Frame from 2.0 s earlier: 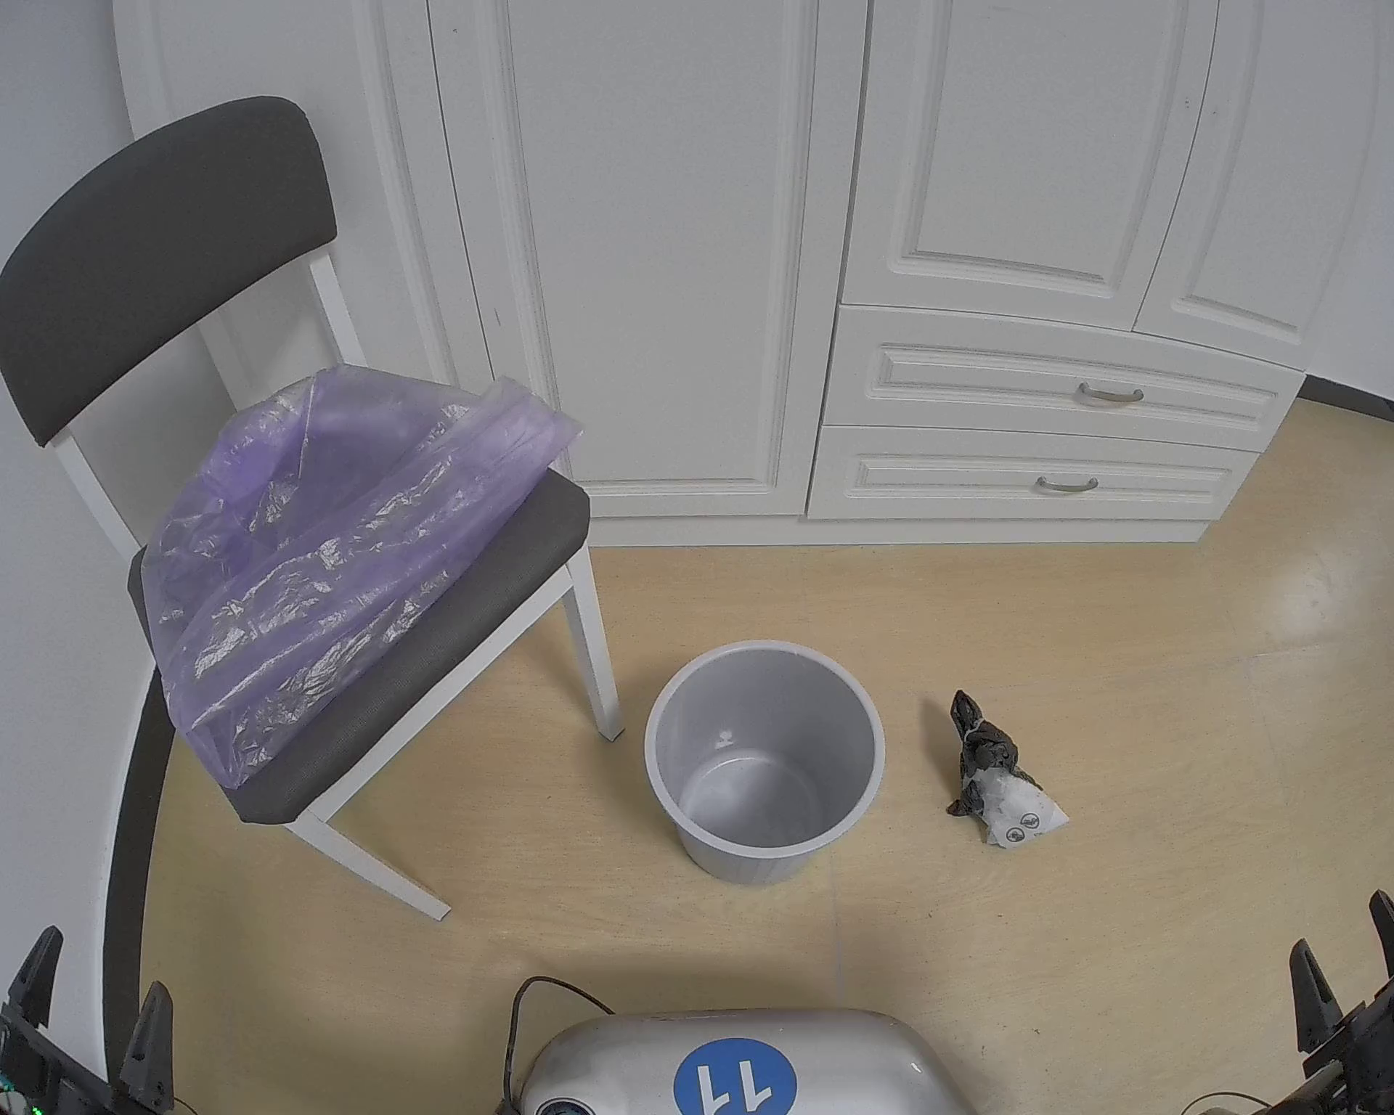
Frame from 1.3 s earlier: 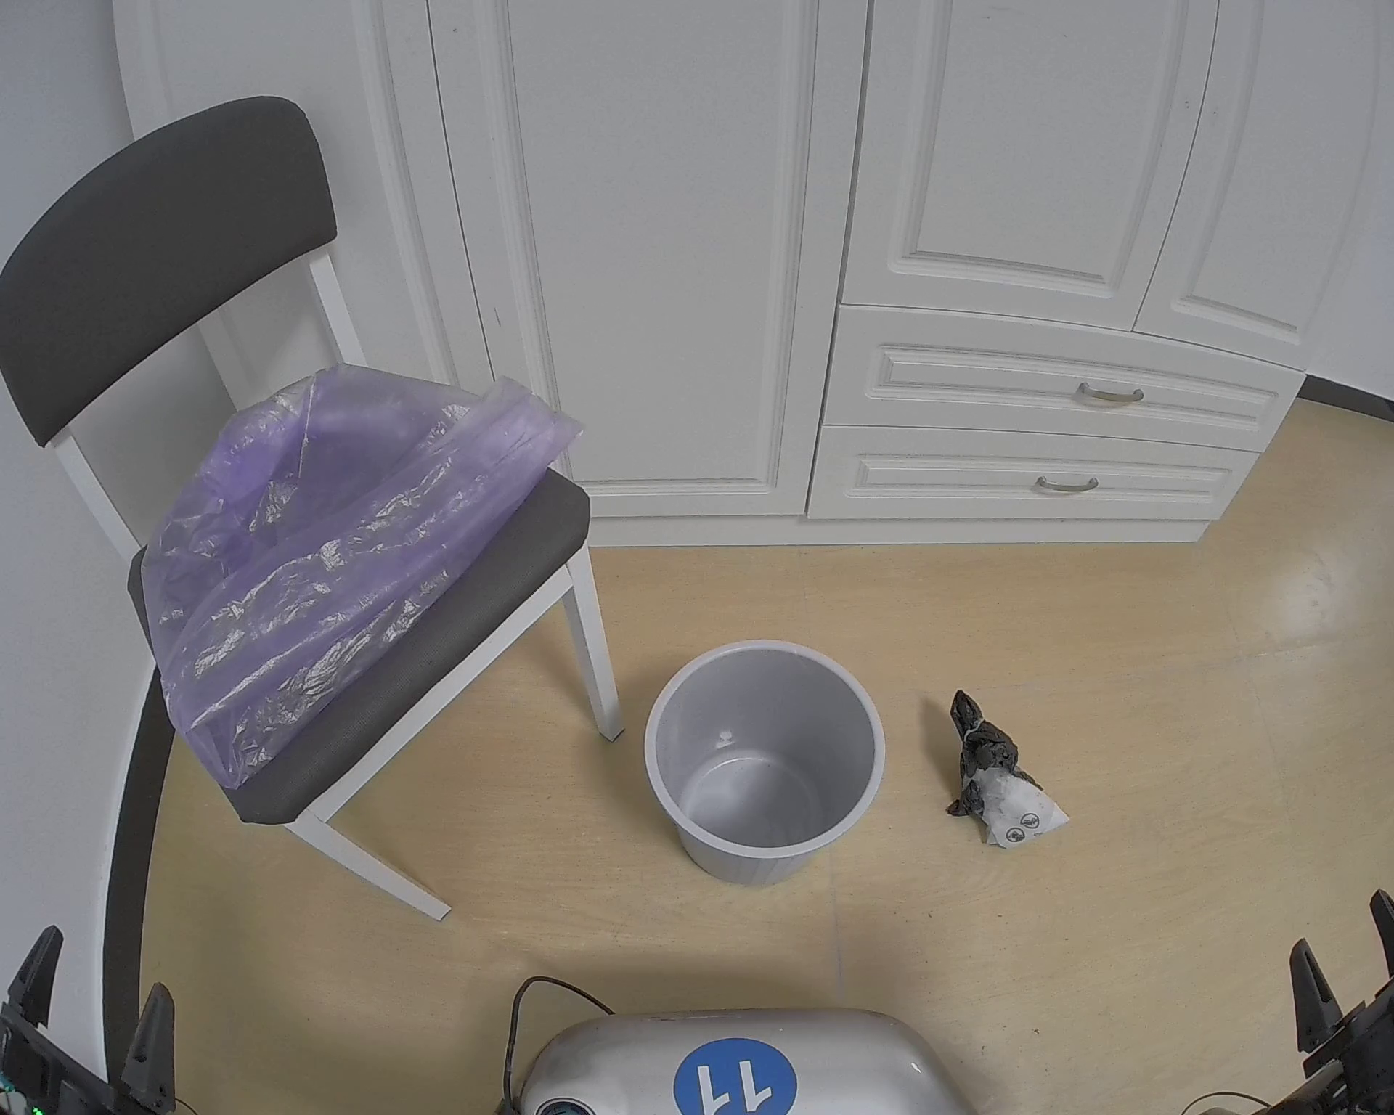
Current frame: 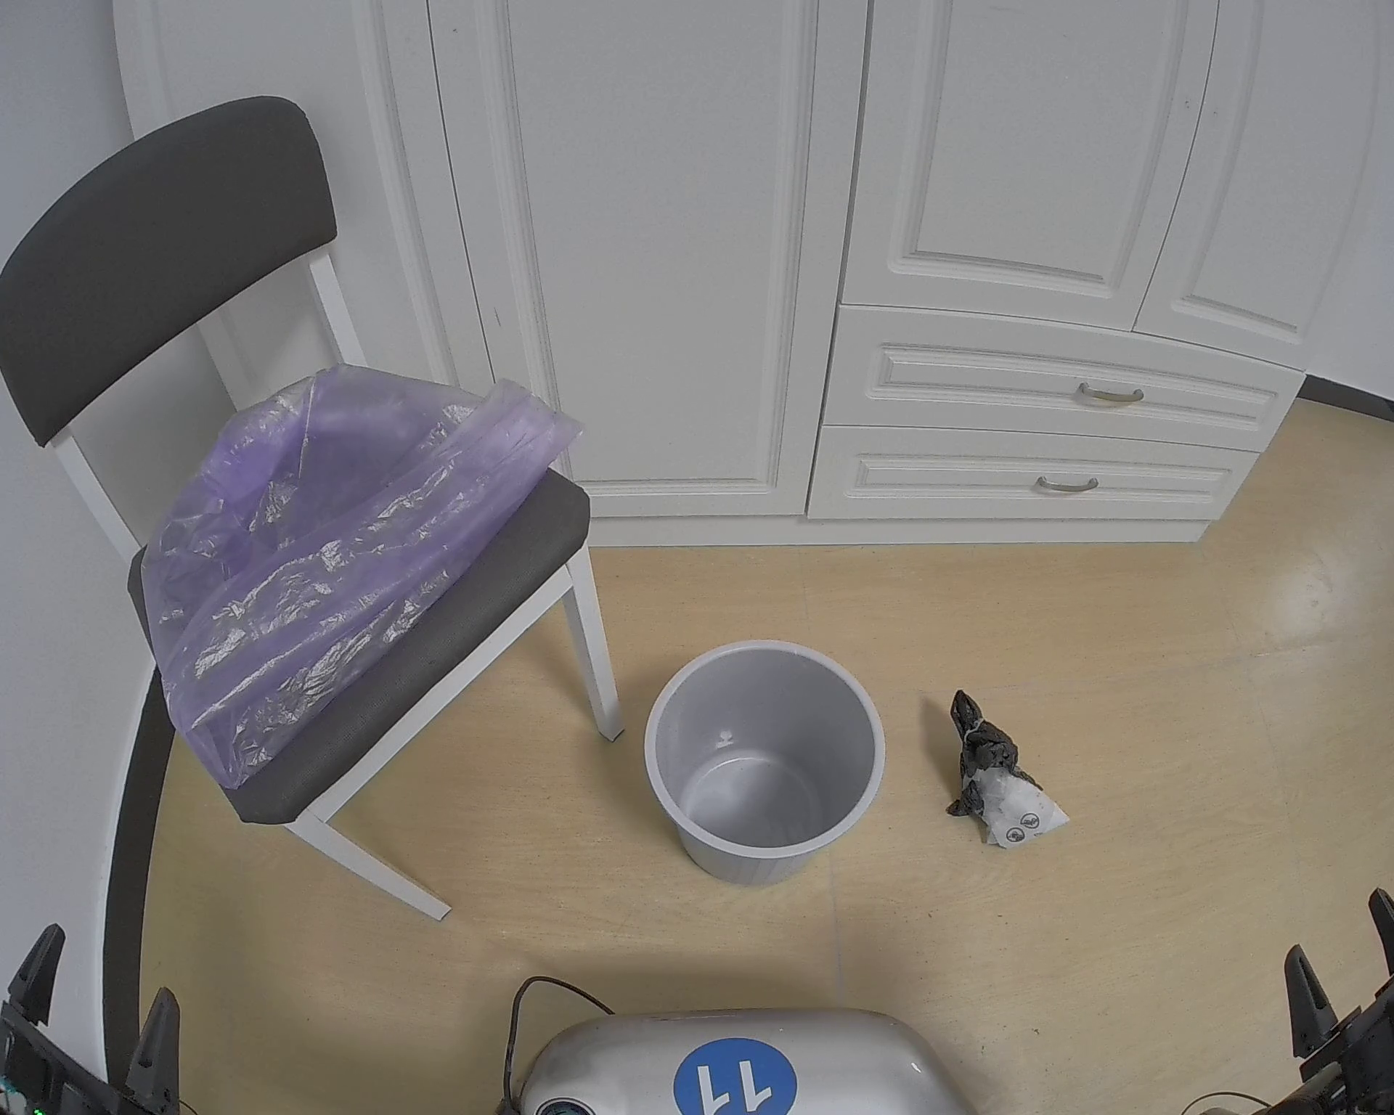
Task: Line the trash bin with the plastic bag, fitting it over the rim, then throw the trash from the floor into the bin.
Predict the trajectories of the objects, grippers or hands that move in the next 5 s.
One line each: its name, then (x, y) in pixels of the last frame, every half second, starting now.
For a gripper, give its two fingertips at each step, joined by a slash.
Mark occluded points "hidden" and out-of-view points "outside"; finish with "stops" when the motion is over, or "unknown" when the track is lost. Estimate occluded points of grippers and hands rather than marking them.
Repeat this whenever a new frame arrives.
robot's left gripper: (64, 935)/(170, 995) (31, 904)/(129, 966) (27, 808)/(129, 858) (97, 740)/(214, 764) (126, 730)/(240, 745) (134, 721)/(239, 724) (127, 711)/(230, 708) (113, 705)/(218, 716) (126, 716)/(231, 734) (170, 717)/(176, 718) (166, 675)/(172, 676)
robot's right gripper: (1295, 951)/(1373, 898) outside (1373, 785)/outside (1297, 642)/(1371, 653) (1246, 643)/(1328, 653) (1249, 627)/(1330, 644) (1257, 616)/(1336, 636) (1263, 611)/(1341, 632) (1268, 605)/(1343, 628) (1270, 599)/(1342, 626) (1275, 614)/(1348, 632)

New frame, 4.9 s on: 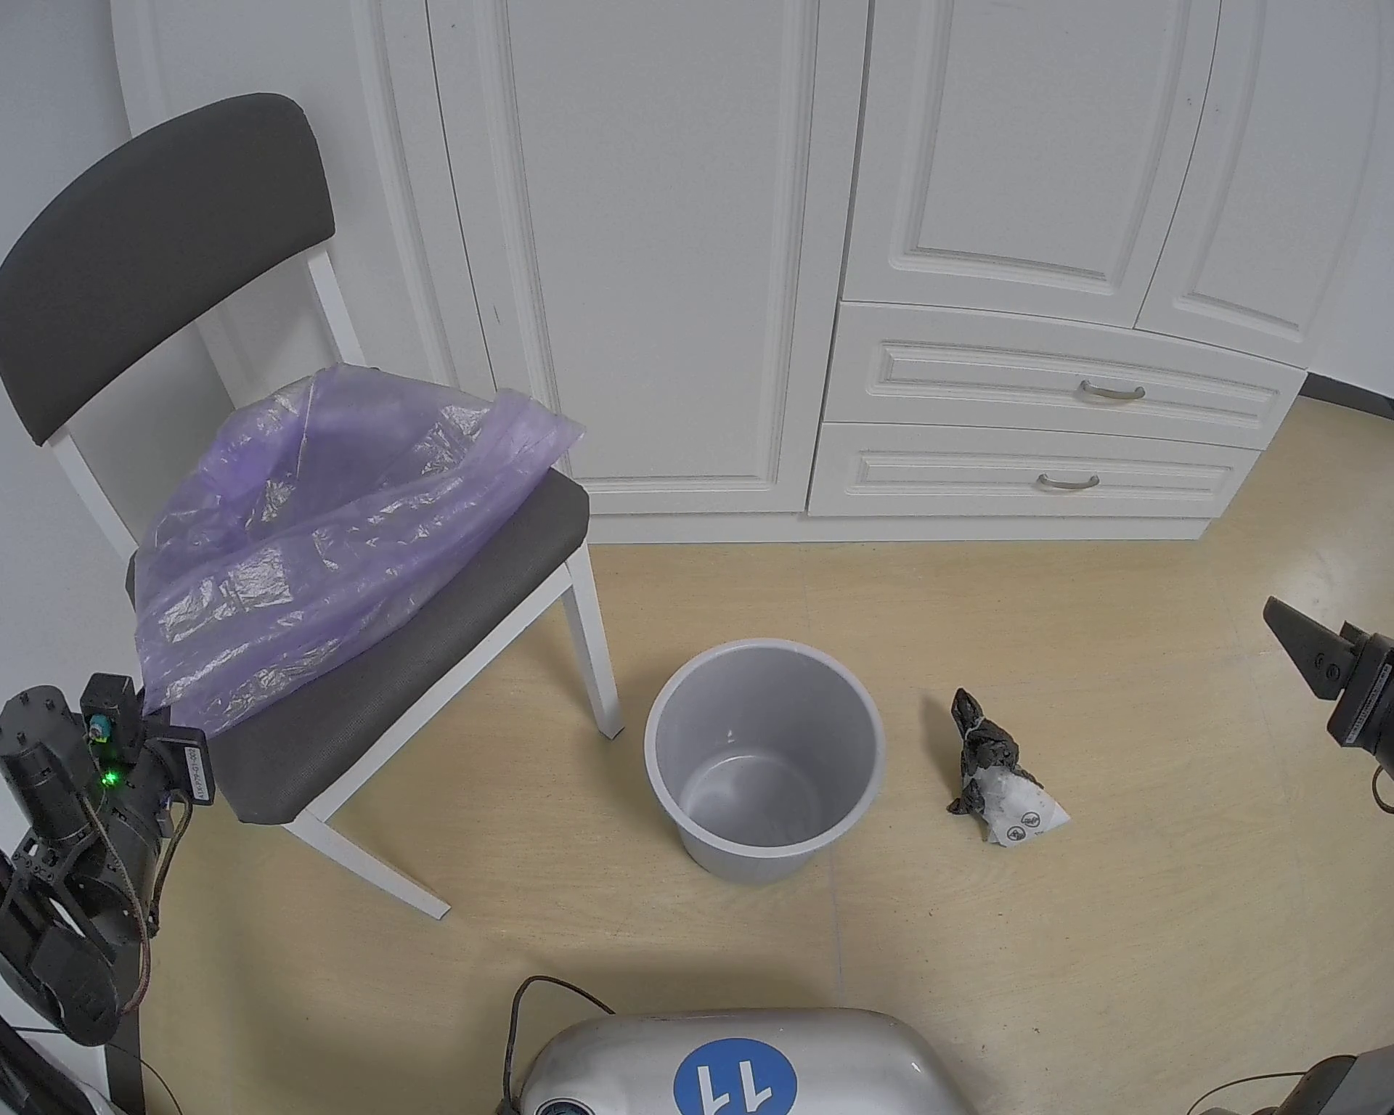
purple plastic bag: (331, 534) (370, 541) (409, 549) (457, 570) (543, 641) (628, 713) (671, 774) (645, 794) (614, 775) (583, 757) (557, 731)
robot's left gripper: (160, 693)/(166, 694) (214, 610)/(221, 611) (338, 575)/(346, 577) (354, 578)/(361, 579) (373, 584)/(381, 587) (537, 697)/(547, 702) (544, 714)/(554, 721) (501, 641)/(511, 646) (444, 615)/(452, 620) (441, 594)/(449, 598) (429, 568)/(437, 572)
robot's right gripper: (1272, 607)/(1344, 631) (1286, 628)/(1359, 641) (1283, 635)/(1359, 644) (1281, 635)/(1359, 632) (1230, 620)/(1316, 599) (1145, 700)/(1240, 662) (1107, 739)/(1208, 694) (1051, 857)/(1146, 783) (1002, 933)/(1090, 848) (931, 967)/(1024, 881) (862, 891)/(967, 841)

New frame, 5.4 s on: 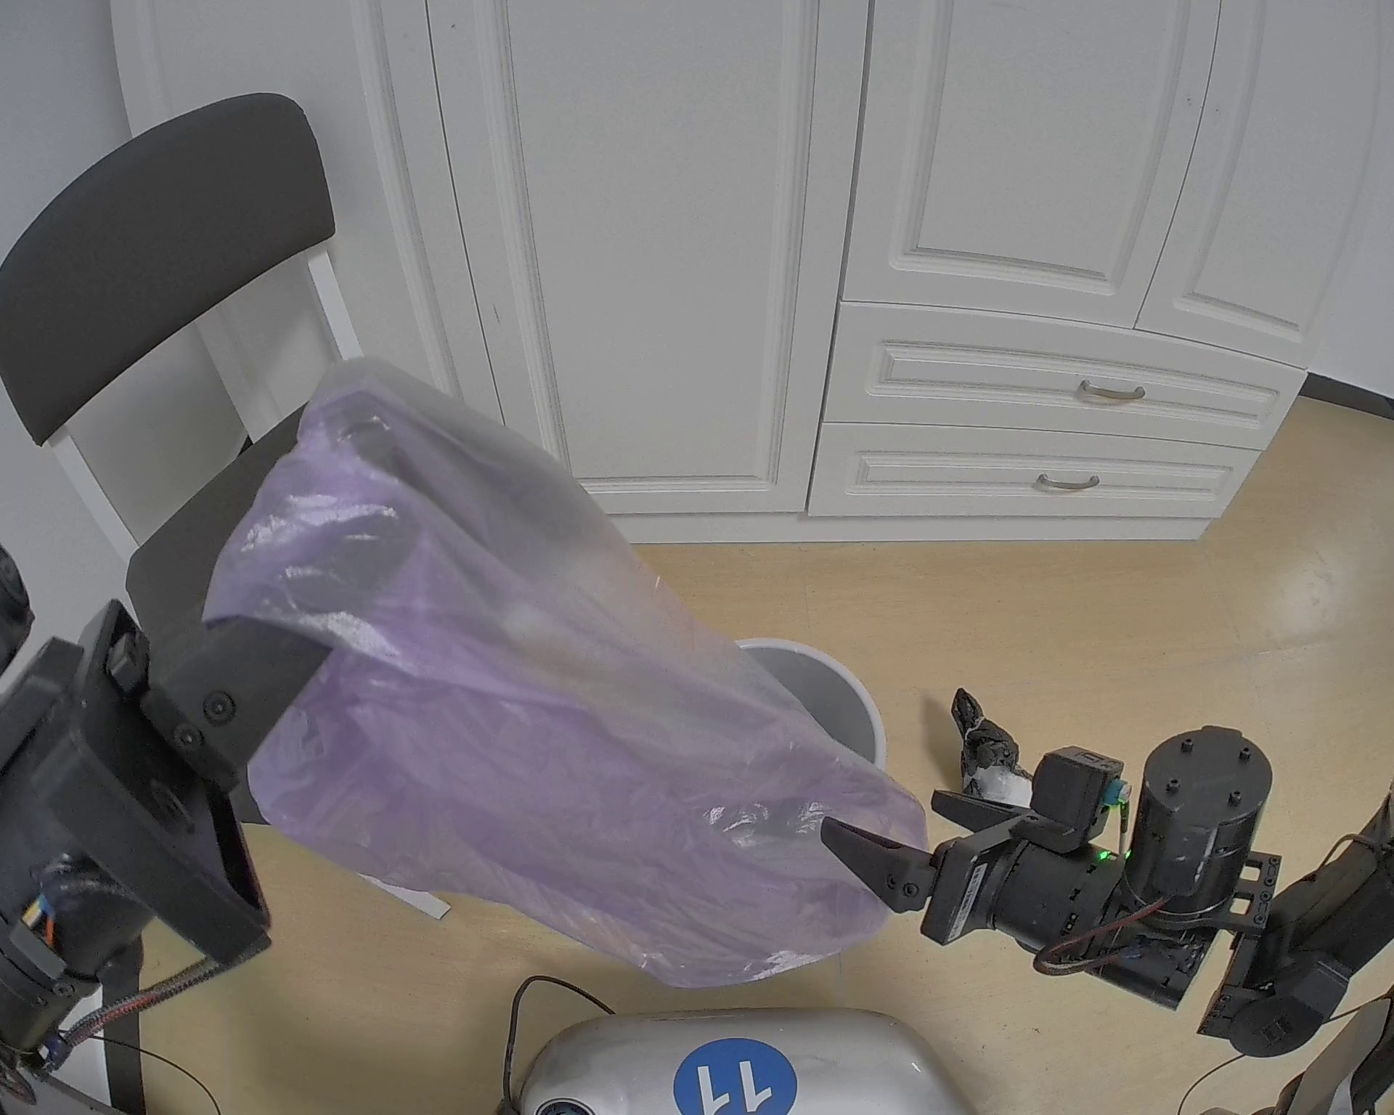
purple plastic bag: (538, 708) (463, 692) (436, 694) (436, 705) (520, 764) (638, 785) (744, 762) (850, 738) (853, 779) (859, 818) (873, 838)
robot's left gripper: (403, 529)/(409, 531) (311, 504)/(311, 510) (216, 470)/(210, 474) (216, 476)/(209, 480) (306, 552)/(303, 559) (512, 632)/(519, 637) (557, 656)/(567, 659) (573, 682)/(582, 683) (594, 710)/(603, 711) (580, 730)/(590, 732) (587, 759)/(596, 762)
robot's right gripper: (831, 827)/(936, 800) (816, 840)/(906, 833) (828, 823)/(900, 818) (823, 886)/(898, 873) (867, 857)/(871, 856) (920, 771)/(924, 770) (1001, 741)/(1006, 742) (1114, 668)/(1119, 668) (1105, 736)/(1111, 734) (1137, 758)/(1143, 755) (1158, 784)/(1163, 779)

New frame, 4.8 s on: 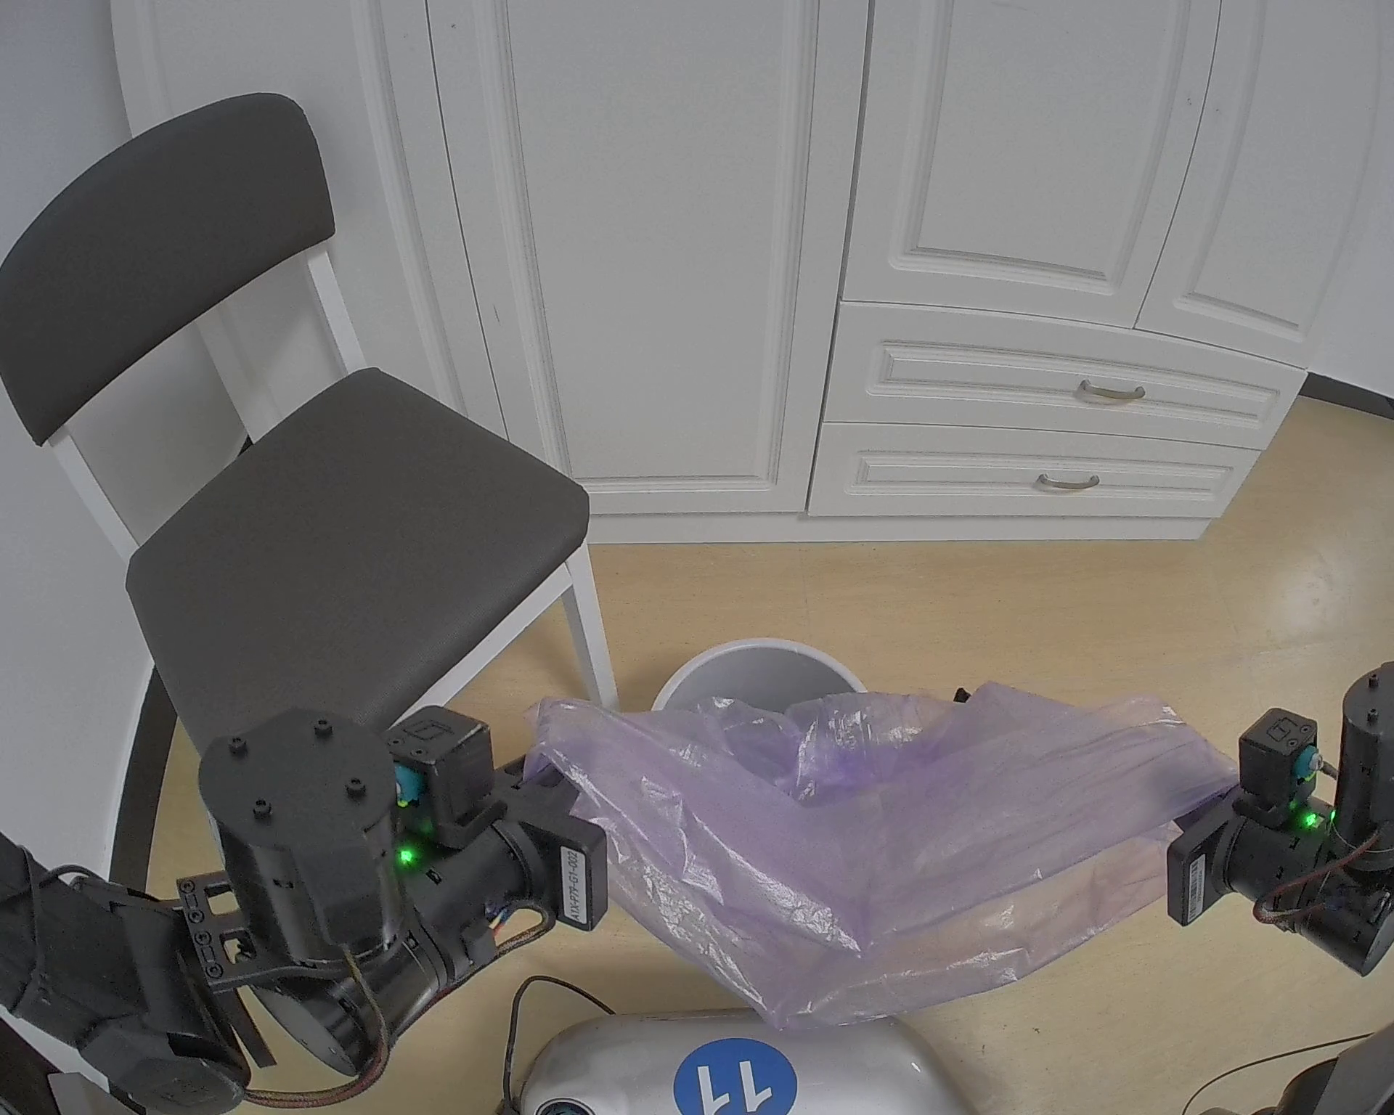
purple plastic bag: (867, 838) (884, 838) (917, 780) (874, 758) (831, 739) (801, 738) (778, 757) (775, 762) (753, 753) (745, 760) (741, 770)
robot's left gripper: (578, 755)/(587, 758) (638, 744)/(647, 748) (748, 661)/(758, 666) (749, 648)/(759, 652) (675, 612)/(684, 614) (676, 625)/(683, 626) (674, 657)/(680, 657) (672, 656)/(678, 655) (664, 624)/(669, 622) (682, 644)/(686, 642) (671, 641)/(677, 639)
robot's right gripper: (1157, 781)/(1163, 777) (1131, 761)/(1136, 755) (1118, 711)/(1123, 705) (1024, 682)/(1030, 679) (986, 659)/(992, 658) (928, 655)/(934, 655) (889, 706)/(894, 706) (877, 717)/(882, 717) (816, 687)/(821, 689) (813, 711)/(817, 713) (784, 761)/(788, 763)

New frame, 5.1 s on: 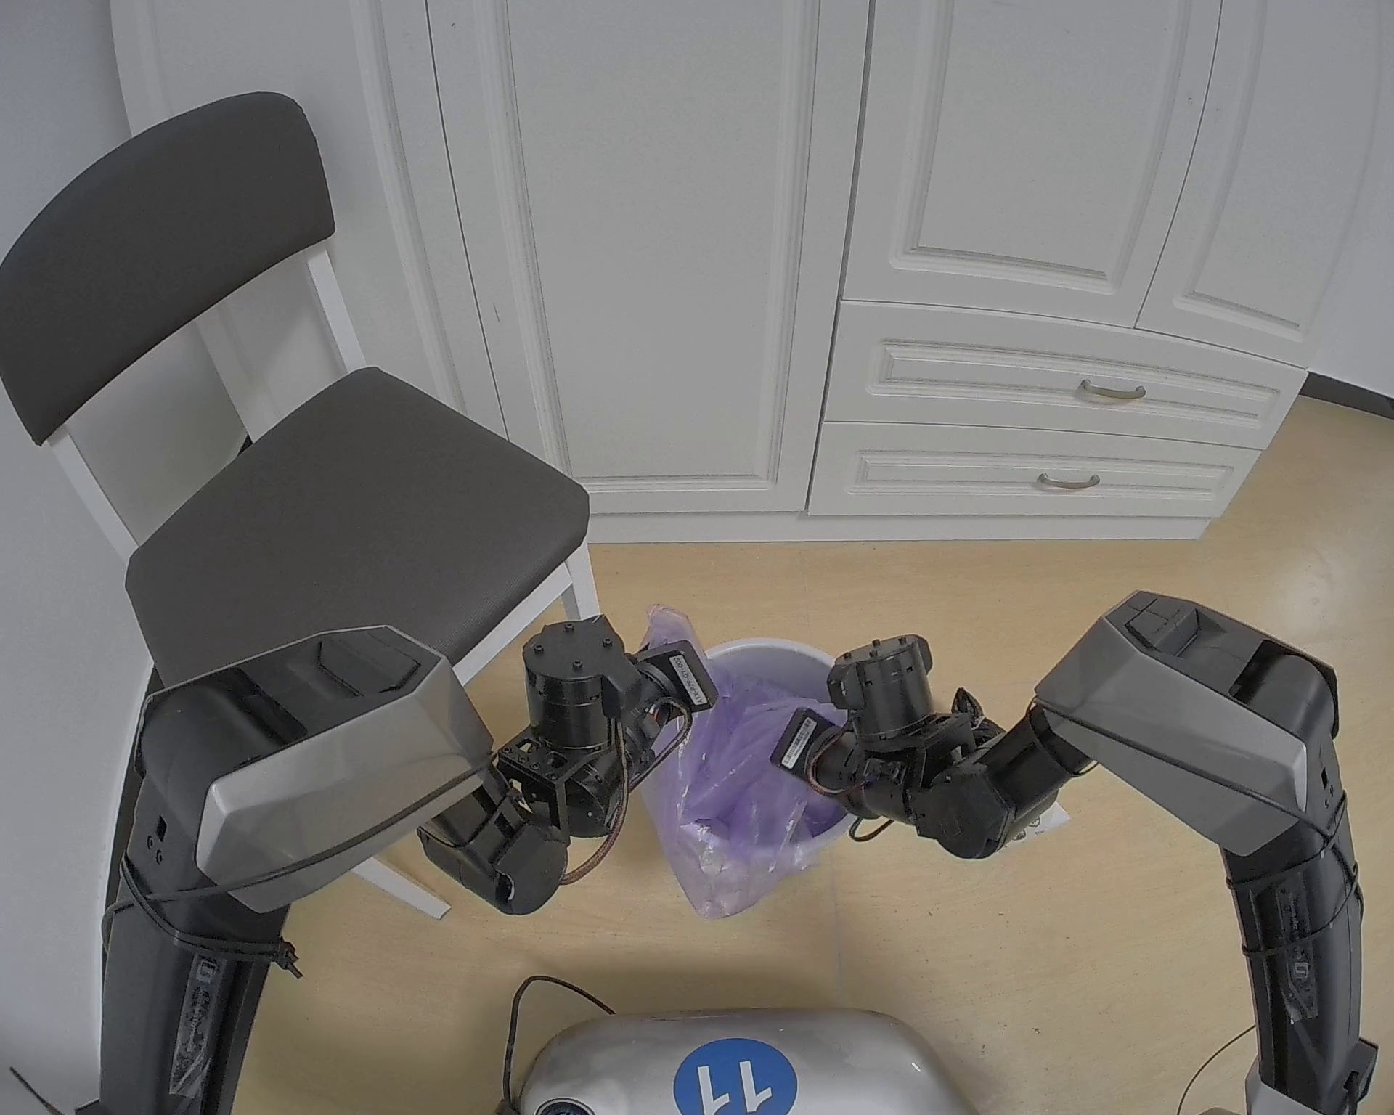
purple plastic bag: (740, 771) (758, 762) (778, 762) (779, 777) (782, 782) (785, 786) stops
robot's left gripper: (675, 639)/(680, 638) (686, 646)/(691, 644) (644, 664)/(649, 663) (624, 701)/(630, 701) (623, 700)/(628, 700) (621, 708)/(627, 708) (614, 733)/(620, 734) (616, 741)/(622, 741) (616, 736)/(622, 736) (615, 738)/(620, 738) (599, 727)/(604, 727)
robot's right gripper: (789, 752)/(793, 754) (852, 702)/(856, 704) (943, 739)/(948, 739) (960, 785)/(964, 784) (962, 780)/(966, 779) (969, 786)/(974, 785) (976, 800)/(980, 799) (958, 797)/(963, 795) (958, 787)/(963, 786) stops

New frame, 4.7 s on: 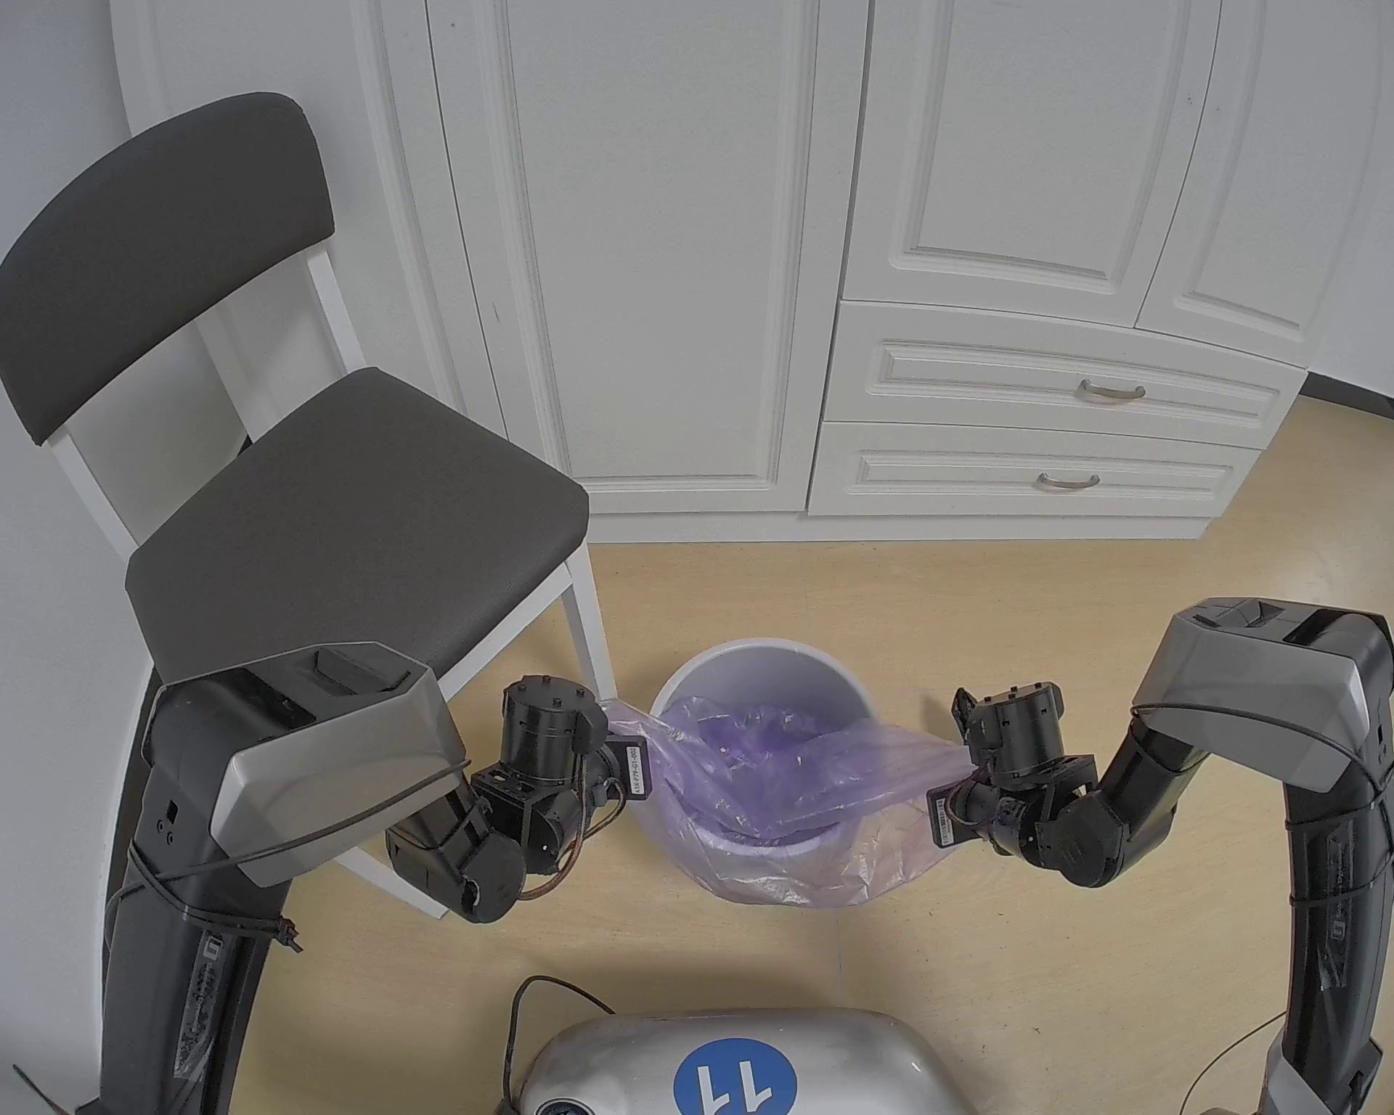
robot's left gripper: (611, 736)/(616, 736) (587, 715)/(592, 715) (595, 721)/(601, 721) (602, 722)/(608, 722) (602, 721)/(607, 721) (600, 718)/(606, 718) (599, 728)/(604, 727) (599, 740)/(604, 740) stops
robot's right gripper: (959, 790)/(963, 789) (955, 769)/(960, 767) (948, 788)/(955, 786) (902, 807)/(988, 781) (936, 795)/(1010, 770) (946, 760)/(1023, 732) (953, 739)/(1038, 715) (952, 715)/(1041, 696) (932, 694)/(1028, 678) (886, 692)/(990, 681) (904, 683)/(1008, 673)

